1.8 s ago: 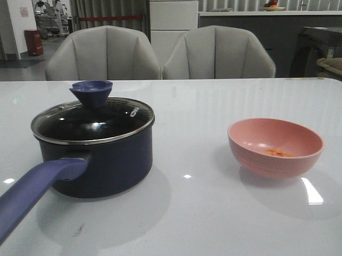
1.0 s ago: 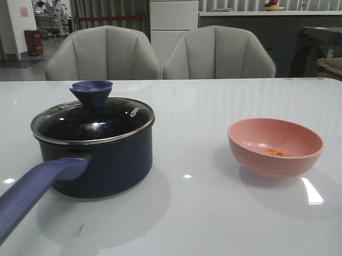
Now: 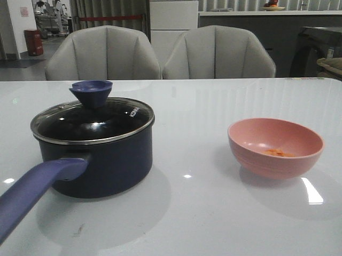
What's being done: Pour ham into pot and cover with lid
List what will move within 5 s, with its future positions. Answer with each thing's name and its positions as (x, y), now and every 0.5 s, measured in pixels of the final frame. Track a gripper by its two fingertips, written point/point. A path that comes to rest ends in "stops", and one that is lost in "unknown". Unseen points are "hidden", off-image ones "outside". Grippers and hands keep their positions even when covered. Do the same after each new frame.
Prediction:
left gripper: outside outside outside outside outside outside (49, 82)/(113, 81) (60, 91)/(122, 89) (67, 98)/(128, 95) (71, 102)/(123, 100) (74, 103)/(121, 100)

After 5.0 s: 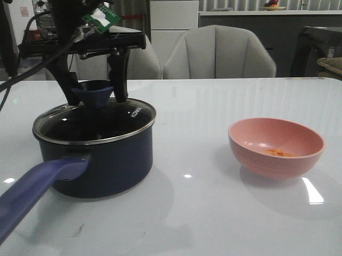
glass lid with blue knob: (95, 117) (85, 103) (62, 85) (8, 97) (3, 141) (5, 162) (5, 167) stops
left gripper: (74, 104)/(121, 101) (64, 89)/(112, 86) (39, 71)/(87, 66) outside outside outside outside outside outside outside outside

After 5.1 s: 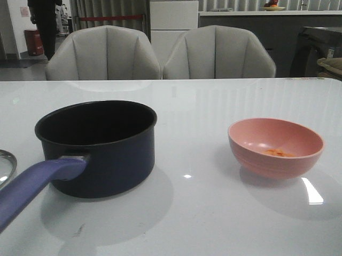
pink bowl: (276, 148) (276, 148) (277, 148) (267, 144) (253, 94) (184, 43) (102, 23) (85, 19) (80, 49) (90, 38) (104, 18)
orange ham slices: (279, 154) (279, 154) (279, 154) (267, 150) (252, 102) (184, 59) (105, 47) (92, 53) (89, 86) hidden hidden
right gripper: outside outside (298, 134)/(330, 134) (292, 137)/(314, 136) (281, 92)/(297, 90) (213, 36)/(229, 35) (121, 10)/(137, 11) (103, 32)/(116, 34) (102, 76)/(113, 76) (106, 58)/(118, 58) (112, 27)/(125, 28)

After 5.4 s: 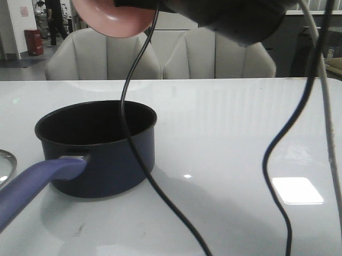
pink bowl: (114, 3) (162, 11) (202, 28) (213, 45) (215, 25) (223, 38) (283, 91) (301, 130) (303, 150) (305, 165) (305, 165)
right gripper: (116, 4)/(131, 5) (180, 2)/(196, 4) (226, 11)/(245, 13) (215, 25)/(244, 34) (232, 12)/(256, 21) (256, 47)/(274, 51) (315, 98)/(330, 103) (330, 129)/(341, 132) (331, 136)/(341, 138) (329, 135)/(341, 136) (320, 36)/(337, 39)

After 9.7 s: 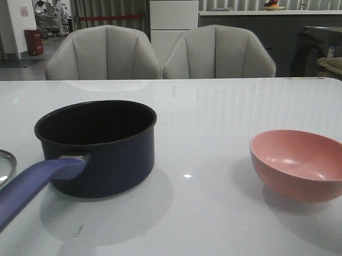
glass lid with blue knob: (5, 167) (5, 167) (6, 159) (8, 116) (39, 81) (78, 97) (92, 102) (97, 108) (97, 110) stops
left gripper: outside outside outside outside (33, 61)/(76, 58) (58, 81)/(100, 82) (72, 86)/(113, 87) (79, 94)/(118, 95) (80, 97)/(119, 99) (79, 97)/(118, 99) (77, 95)/(118, 97)

